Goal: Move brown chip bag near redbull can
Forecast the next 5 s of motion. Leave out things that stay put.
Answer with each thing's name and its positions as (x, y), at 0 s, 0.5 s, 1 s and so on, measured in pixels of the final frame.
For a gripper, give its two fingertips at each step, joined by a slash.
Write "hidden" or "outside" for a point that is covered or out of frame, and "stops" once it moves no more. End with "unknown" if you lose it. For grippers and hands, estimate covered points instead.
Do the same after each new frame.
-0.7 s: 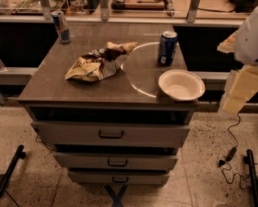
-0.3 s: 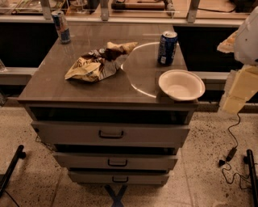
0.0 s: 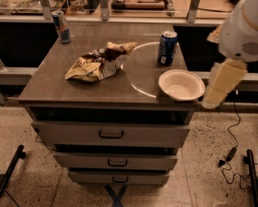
brown chip bag: (100, 63) (100, 63) (100, 63) (100, 63) (100, 63) (100, 63) (100, 63) (101, 61) (104, 54) (105, 43) (102, 25)
robot gripper: (208, 106)/(209, 39) (165, 80)/(171, 22) (146, 71)/(151, 17) (134, 72)/(132, 18) (114, 76)/(94, 19) (105, 80)/(82, 31) (106, 79)/(87, 39) (110, 73)/(96, 44) (113, 61)/(105, 42) (115, 46)/(110, 35) (113, 28)/(107, 17)

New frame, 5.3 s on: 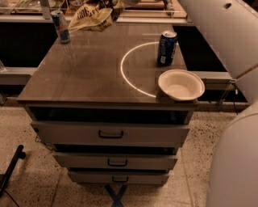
brown chip bag: (99, 13) (89, 22) (86, 26) (85, 29) (83, 31) (80, 34) (77, 38) (75, 39) (73, 38) (73, 39) (73, 41)
robot gripper: (111, 16)/(106, 6) (101, 24)/(96, 13) (97, 26)/(92, 15) (95, 27)/(90, 17) (92, 29)/(88, 19) (90, 31)/(85, 21) (86, 35)/(82, 25) (85, 36)/(82, 26) (85, 36)/(81, 27) (85, 38)/(80, 25) (90, 45)/(78, 17)

